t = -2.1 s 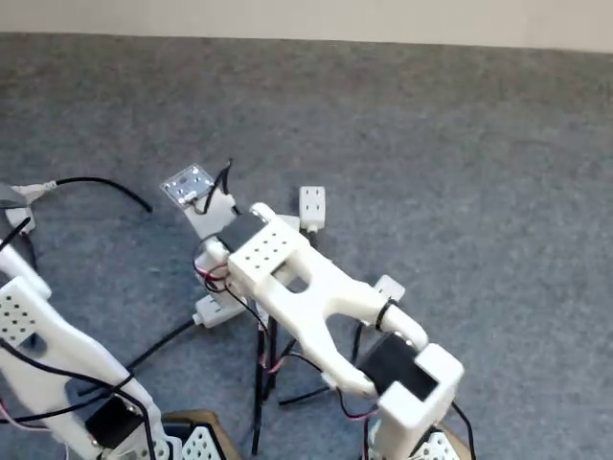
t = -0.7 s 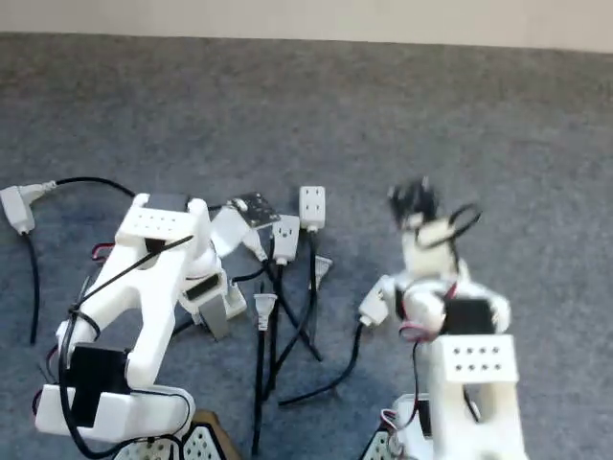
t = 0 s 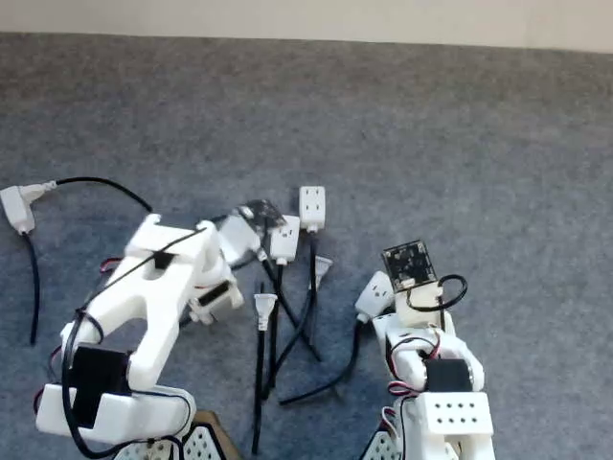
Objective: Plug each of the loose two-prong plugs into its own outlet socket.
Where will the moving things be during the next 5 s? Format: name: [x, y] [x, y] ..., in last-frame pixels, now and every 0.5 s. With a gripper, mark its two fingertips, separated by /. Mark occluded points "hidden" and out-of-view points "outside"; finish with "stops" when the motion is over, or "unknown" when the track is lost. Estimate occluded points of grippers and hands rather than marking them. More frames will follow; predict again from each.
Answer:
white outlet socket: [219, 304] hidden hidden [51, 225] hidden hidden [51, 225] stops
white two-prong plug: [231, 286] hidden hidden hidden hidden hidden [53, 199] stops
white outlet socket: [284, 239] [284, 239] [284, 239] [284, 239] [284, 239] [284, 239] [284, 239] [284, 239] [284, 239] [276, 218] [280, 218]
left gripper: [213, 292]/[221, 317] [59, 232]/[82, 245] [33, 220]/[58, 228] [35, 220]/[64, 229] [43, 192]/[91, 199] [120, 225]/[148, 245] [238, 247]/[268, 257] [247, 245]/[273, 255] [257, 242]/[278, 254] [196, 220]/[210, 225] [195, 206]/[210, 211]
right gripper: [384, 311]/[403, 307] [385, 309]/[404, 305] [385, 309]/[404, 305] [385, 309]/[404, 305] [385, 309]/[404, 305] [389, 309]/[408, 305] [420, 306]/[439, 306] [418, 305]/[436, 305] [416, 304]/[434, 304] stops

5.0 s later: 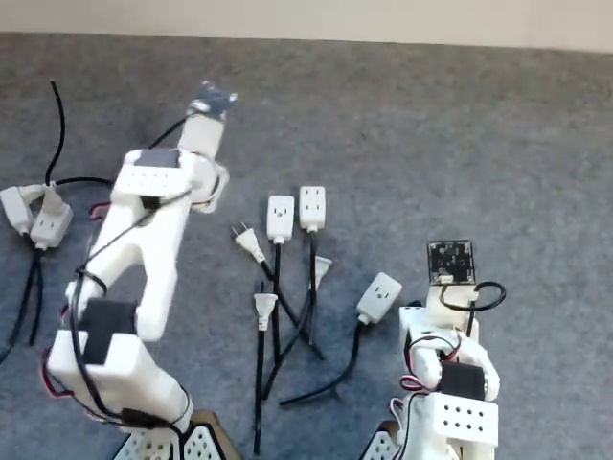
white outlet socket: [280, 218] [280, 218] [267, 212] [267, 212] [267, 212] [267, 212] [267, 212] [267, 212] [258, 212] [252, 212] [251, 212]
left gripper: [195, 206]/[210, 211] [244, 218]/[259, 223] [234, 218]/[249, 222] [237, 211]/[252, 216] [224, 229]/[239, 234] [215, 225]/[231, 230] [238, 217]/[256, 222] [254, 216]/[272, 221] [243, 214]/[262, 216] [235, 213]/[254, 214] [222, 207]/[245, 210]
right gripper: [411, 303]/[429, 303] [411, 303]/[429, 303] [411, 303]/[429, 303] [411, 303]/[429, 303] [411, 303]/[429, 303] [411, 299]/[430, 299] [410, 294]/[428, 294] [407, 292]/[425, 292] stops

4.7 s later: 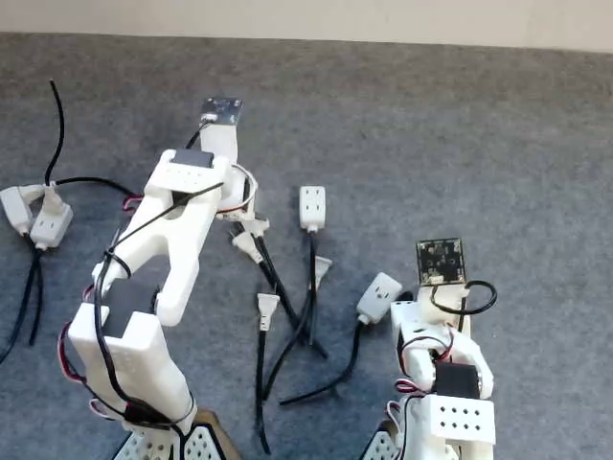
white outlet socket: [251, 212] [251, 212] [252, 212] [254, 211] [254, 201] [244, 183] [211, 275] [184, 349] [182, 352] [180, 356] [181, 343]
white two-prong plug: [267, 309] [267, 309] [267, 309] [268, 309] [262, 309] [231, 310] stops
left gripper: [234, 214]/[253, 214] [217, 200]/[241, 204] [216, 188]/[245, 192] [241, 213]/[275, 223] [241, 203]/[270, 213] [232, 184]/[248, 202] [204, 268]/[216, 290] [182, 336]/[189, 361] [181, 339]/[188, 364] [179, 342]/[186, 367] [179, 330]/[186, 355]

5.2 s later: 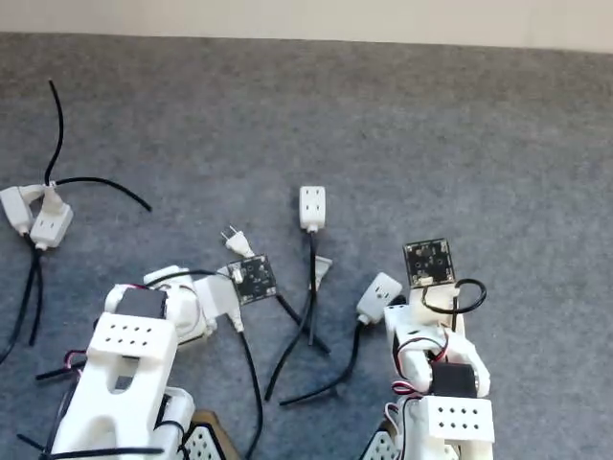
white outlet socket: [182, 336] [201, 312] [213, 297] [250, 306] [281, 309] [253, 306] [235, 313] stops
white two-prong plug: [231, 310] [240, 309] [253, 308] [280, 314] [319, 323] [323, 322] [323, 322] [323, 322] [323, 322] hidden hidden
white two-prong plug: [320, 269] [320, 269] [320, 269] [320, 269] hidden [351, 275] [351, 275] [351, 275] [351, 275] hidden hidden
left gripper: [179, 324]/[187, 348] [198, 300]/[205, 325] [211, 285]/[216, 310] [250, 293]/[252, 317] [281, 296]/[282, 320] [252, 293]/[256, 317] [225, 298]/[230, 323] [197, 284]/[208, 305] [159, 250]/[181, 256] [132, 241]/[155, 244] [115, 240]/[138, 243]
right gripper: [398, 296]/[417, 294] [398, 296]/[417, 294] [398, 296]/[417, 294] [398, 296]/[417, 294] [398, 296]/[417, 294] [398, 296]/[417, 294] [398, 296]/[417, 294] [389, 300]/[409, 297] [367, 310]/[391, 305] [318, 319]/[348, 315] [291, 325]/[323, 324]

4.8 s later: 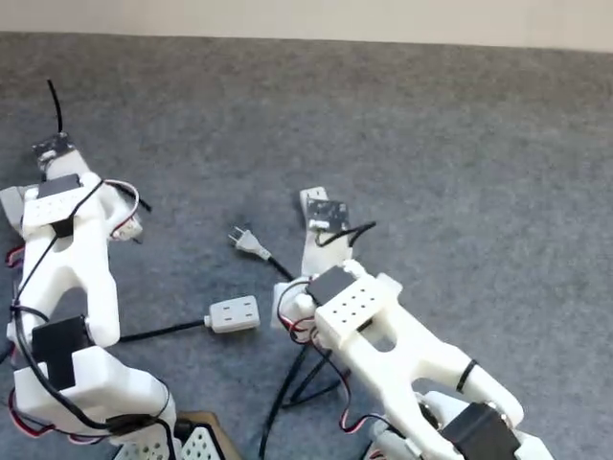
white two-prong plug: hidden hidden hidden hidden hidden hidden hidden [396, 182] [319, 182] [278, 228] hidden
white two-prong plug: hidden hidden [368, 277] [369, 280] hidden hidden hidden [403, 262] [403, 262] hidden [403, 262]
white outlet socket: [378, 297] [378, 297] [378, 297] [378, 297] [382, 298] [398, 288] [414, 278] [427, 270] hidden [427, 270] [427, 270]
left gripper: [117, 240]/[140, 242] [113, 240]/[136, 243] [113, 240]/[136, 243] [113, 240]/[136, 243] [114, 240]/[137, 243] [115, 240]/[138, 244] [115, 241]/[138, 245] [116, 241]/[139, 245] [118, 240]/[141, 243] [127, 243]/[150, 246] [129, 246]/[153, 250]
right gripper: [285, 324]/[318, 322] [299, 328]/[329, 328] [295, 345]/[322, 343] [297, 337]/[320, 339] [312, 340]/[329, 342] [345, 285]/[360, 284] [378, 231]/[392, 225] [389, 187]/[402, 178] [312, 189]/[325, 178] [272, 234]/[285, 222] [301, 323]/[313, 311]

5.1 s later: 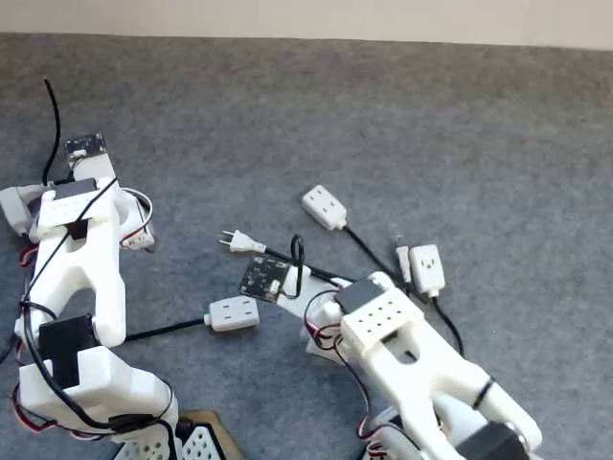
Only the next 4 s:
left gripper: [129, 247]/[153, 251] [129, 247]/[153, 251] [96, 245]/[119, 246] [74, 253]/[96, 250] [88, 252]/[112, 251] [103, 250]/[129, 251] [129, 255]/[158, 255] [189, 286]/[231, 279] [196, 316]/[257, 325]
right gripper: [310, 343]/[322, 331] [306, 347]/[318, 334] [305, 350]/[316, 337] [301, 332]/[312, 319] [289, 320]/[300, 307] [277, 308]/[288, 295] [266, 304]/[278, 292] [262, 329]/[273, 317] [262, 335]/[273, 323]

